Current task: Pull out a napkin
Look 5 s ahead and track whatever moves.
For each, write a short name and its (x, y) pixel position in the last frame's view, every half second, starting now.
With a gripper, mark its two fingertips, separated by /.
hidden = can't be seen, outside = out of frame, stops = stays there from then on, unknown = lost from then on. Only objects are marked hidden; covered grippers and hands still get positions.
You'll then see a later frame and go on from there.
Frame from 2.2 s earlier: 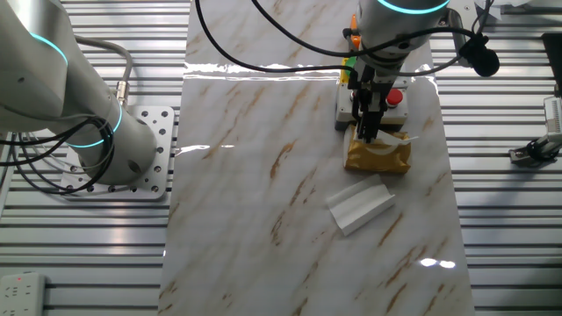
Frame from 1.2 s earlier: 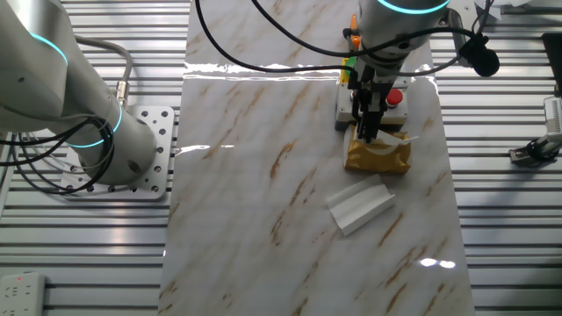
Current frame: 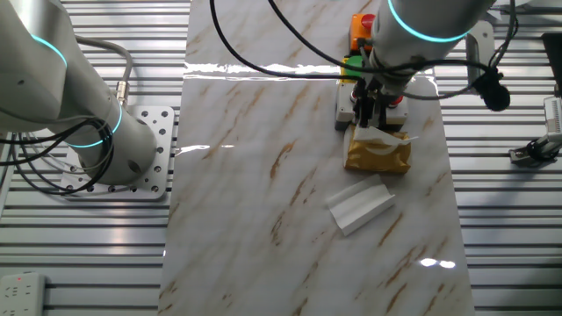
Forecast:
gripper: (357, 106)/(357, 125) (362, 116)/(362, 116) (368, 120)/(368, 120) (380, 122)/(380, 122) (379, 124)/(379, 124) (385, 134)/(385, 134) (391, 135)/(391, 135) stops

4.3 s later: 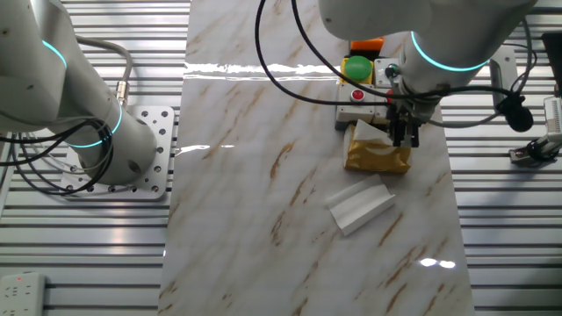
gripper: (391, 135)/(391, 135) (391, 135)/(391, 135) (390, 135)/(390, 135) (390, 134)/(390, 134) (390, 139)/(390, 139) (391, 136)/(391, 140) (393, 126)/(392, 147) (395, 121)/(395, 162) (395, 120)/(393, 163) (393, 130)/(392, 155) (392, 139)/(392, 147)

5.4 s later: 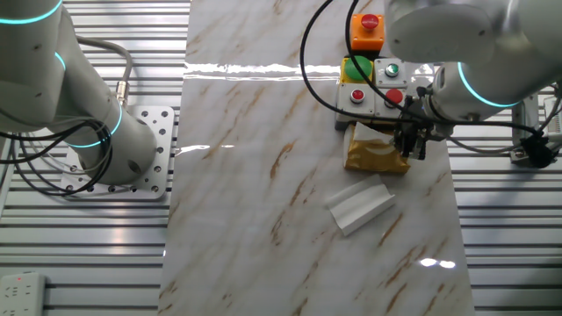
white paper napkin: (378, 136) (379, 133) (385, 133) (377, 131) (373, 127) (368, 124) (363, 121) (360, 125) (357, 132) (353, 151) (356, 165)
gripper: (392, 142)/(392, 142) (391, 134)/(391, 134) (386, 122)/(386, 122) (380, 116)/(380, 116) (382, 109)/(382, 109) (387, 102)/(387, 102) (382, 101)/(382, 101) (380, 103)/(380, 103) (377, 117)/(377, 117) (373, 130)/(373, 130) (377, 144)/(377, 144)

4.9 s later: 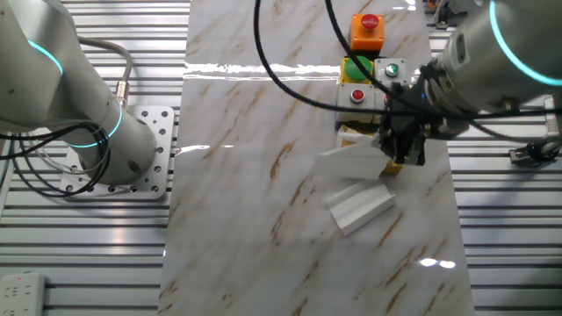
white paper napkin: (355, 162) (359, 177) (360, 186) (359, 194) (359, 198) (359, 201) stops
gripper: (376, 141)/(376, 141) (383, 158)/(383, 158) (386, 173)/(386, 173) (377, 176)/(377, 176) (382, 184)/(382, 184) (385, 191)/(385, 191) (385, 194)/(385, 194) (385, 193)/(385, 193) (385, 191)/(385, 195) (384, 177)/(387, 208) (384, 163)/(386, 210)

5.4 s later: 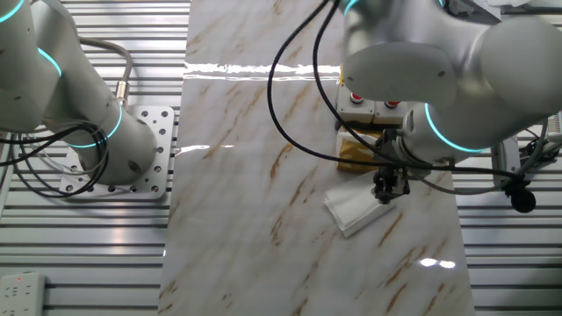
gripper: (375, 159)/(376, 193) (376, 159)/(376, 193) (375, 159)/(376, 193) (375, 159)/(376, 193) (375, 159)/(376, 193) (358, 138)/(357, 155) (361, 142)/(360, 151) (359, 144)/(359, 148) (358, 142)/(358, 142) stops

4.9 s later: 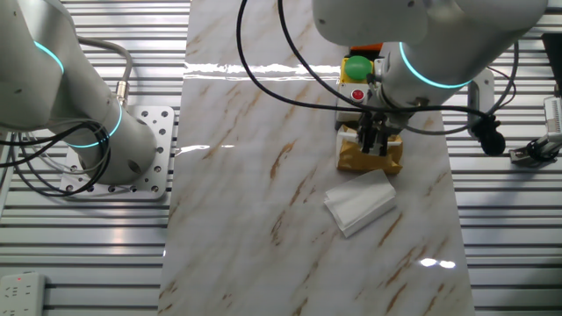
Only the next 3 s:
gripper: (359, 141)/(359, 141) (362, 139)/(362, 139) (364, 130)/(364, 130) stops

